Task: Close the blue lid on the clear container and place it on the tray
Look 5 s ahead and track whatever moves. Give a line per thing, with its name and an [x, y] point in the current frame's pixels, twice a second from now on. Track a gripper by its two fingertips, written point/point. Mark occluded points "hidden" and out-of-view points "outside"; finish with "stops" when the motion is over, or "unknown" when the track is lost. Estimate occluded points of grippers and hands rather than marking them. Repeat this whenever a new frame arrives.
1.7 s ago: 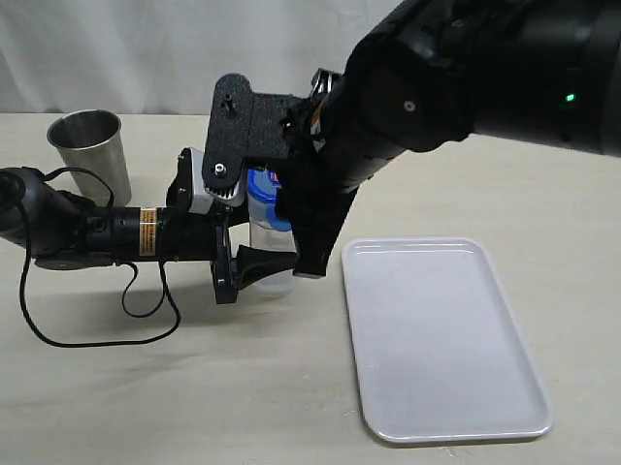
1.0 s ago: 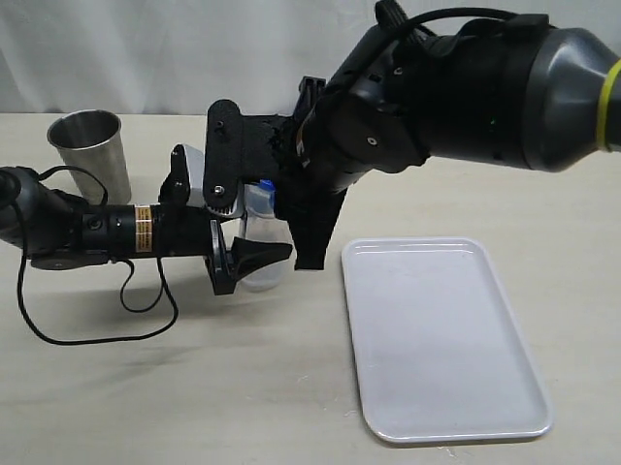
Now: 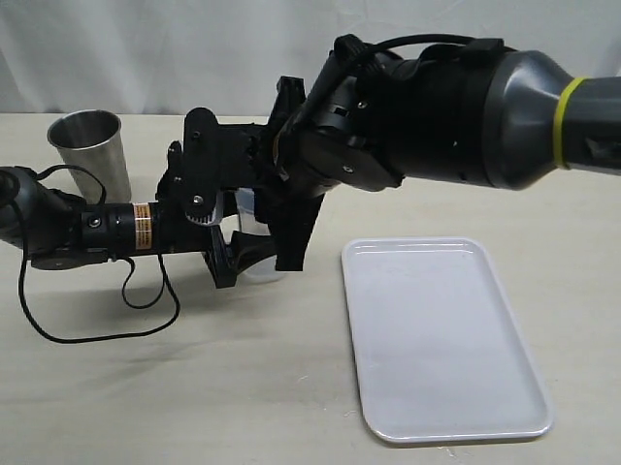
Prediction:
clear plastic container: [262, 227] [275, 231] [280, 232] [280, 232] [277, 232] [271, 231] [265, 231] [263, 231] [266, 232] stops
blue lid: [264, 171] [280, 173] [286, 173] [284, 174] [273, 175] [263, 175] [253, 175] [249, 178] [256, 179] [260, 177] [264, 177]
left gripper: [286, 242]/[279, 192] [296, 253]/[290, 200] [300, 256]/[294, 203] [300, 256]/[294, 203] [299, 256]/[293, 203] [295, 254]/[290, 202] [292, 252]/[287, 200] [292, 252]/[287, 200] [294, 254]/[289, 201] [298, 254]/[292, 201] [300, 254]/[293, 201]
right gripper: [258, 213]/[258, 203] [250, 191]/[249, 181] [278, 170]/[275, 160] [317, 160]/[312, 150] [298, 189]/[293, 180] [289, 187]/[284, 178] [279, 184]/[275, 175] [273, 186]/[268, 176] [277, 189]/[272, 179] [265, 176]/[258, 167] [266, 199]/[263, 190]

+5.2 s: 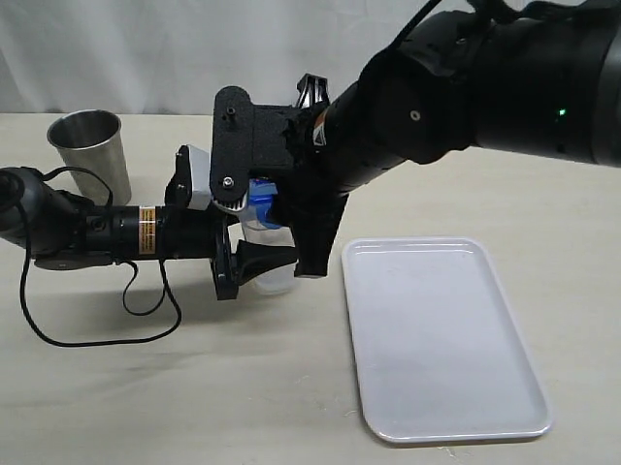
clear plastic container: [270, 235] [265, 232] [260, 228] [261, 230] [264, 232] [262, 239] [258, 246] [258, 246] [257, 249] [261, 248] [270, 226]
blue lid: [266, 178] [261, 175] [255, 171] [254, 172] [254, 174] [258, 208] [262, 242] [262, 243] [262, 250] [274, 254] [297, 209]
left gripper: [300, 254]/[293, 201] [295, 248]/[287, 197] [289, 242]/[282, 193] [291, 246]/[284, 195] [294, 251]/[288, 199] [288, 269]/[289, 207] [281, 286]/[289, 215] [281, 286]/[289, 215] [278, 285]/[287, 214] [280, 283]/[286, 212] [292, 264]/[291, 202]
right gripper: [272, 219]/[271, 209] [266, 216]/[265, 207] [259, 214]/[258, 204] [264, 203]/[263, 193] [271, 190]/[269, 180] [265, 205]/[262, 197] [259, 223]/[255, 215] [265, 221]/[260, 213] [267, 232]/[261, 224] [273, 228]/[267, 220] [285, 183]/[278, 177]

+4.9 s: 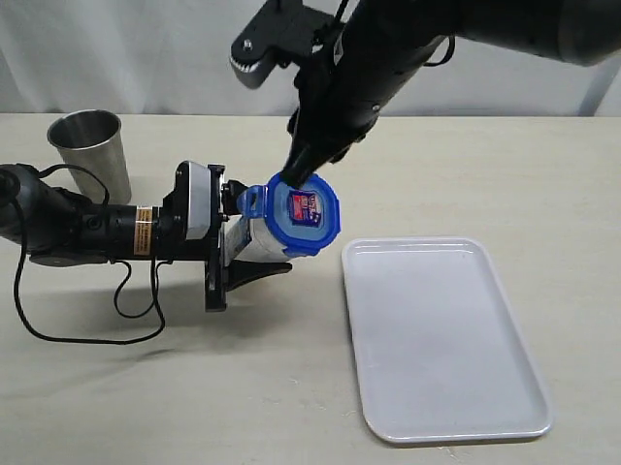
clear plastic container: [270, 228] [269, 217] [269, 218] [271, 218] [268, 212] [268, 208] [272, 206] [279, 203] [284, 158] [267, 124] [253, 104]
blue lid: [297, 213] [296, 195] [299, 196] [308, 197] [307, 192] [309, 188] [302, 177] [314, 166] [319, 105] [325, 121] [329, 126]
left gripper: [292, 266]/[291, 204] [294, 254]/[290, 194] [293, 254]/[289, 194] [290, 254]/[286, 196] [286, 247]/[279, 191] [284, 243]/[278, 188] [294, 243]/[288, 186] [304, 237]/[297, 179] [306, 188]/[298, 136] [282, 145]/[274, 123] [280, 45]/[266, 125]
right gripper: [291, 186]/[284, 179] [258, 173]/[251, 167] [257, 196]/[251, 189] [265, 195]/[259, 189] [269, 190]/[262, 184] [277, 196]/[269, 191] [251, 145]/[244, 139] [281, 20]/[274, 15] outside outside outside

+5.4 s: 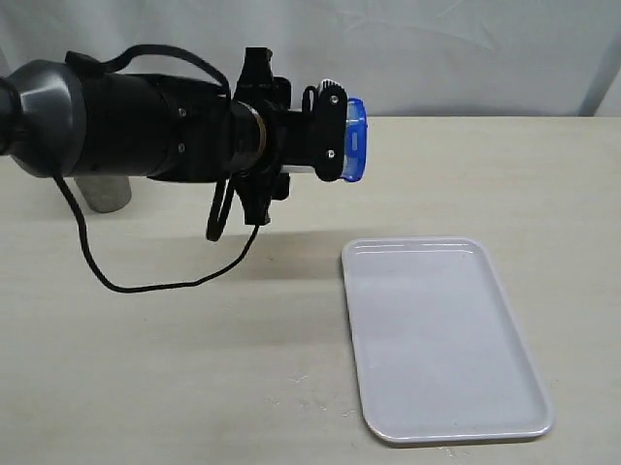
clear plastic container: [270, 139] [264, 199] [275, 238] [364, 202] [471, 196] [448, 166] [426, 135] [418, 165] [432, 200] [423, 222] [420, 256]
blue lid: [351, 139] [353, 204] [368, 243] [452, 189] [559, 162] [517, 114] [475, 66] [456, 99] [445, 132] [436, 159] [433, 194]
left gripper: [272, 102]/[284, 179] [268, 207]/[276, 209] [282, 282]/[283, 224] [376, 248]/[365, 187] [496, 244]/[476, 175] [473, 205]/[453, 143] [449, 167]/[430, 111] [444, 191]/[426, 141] [461, 227]/[446, 177] [451, 247]/[439, 197] [447, 278]/[439, 227]
right gripper: outside outside outside outside outside outside [533, 145]/[534, 134] [492, 108]/[494, 95] [428, 115]/[430, 102] [428, 147]/[430, 135] [426, 186]/[428, 174]

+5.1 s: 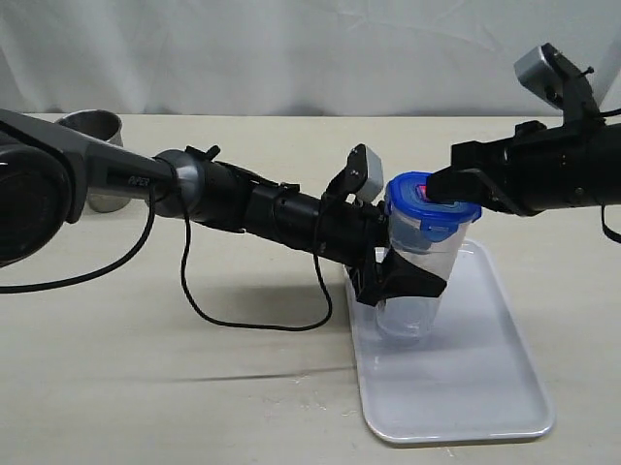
blue lid: [433, 201] [435, 203] [432, 219] stops
left gripper: [446, 285]/[439, 233] [445, 286]/[439, 234] [427, 308]/[426, 236] [389, 295]/[392, 233] [353, 258]/[360, 205] [281, 230]/[328, 204] outside outside outside outside outside
right gripper: [426, 194]/[428, 182] [425, 198]/[427, 185] [423, 201]/[425, 189] [423, 201]/[425, 189] [420, 197]/[421, 185] [402, 179]/[402, 167] outside outside outside outside outside

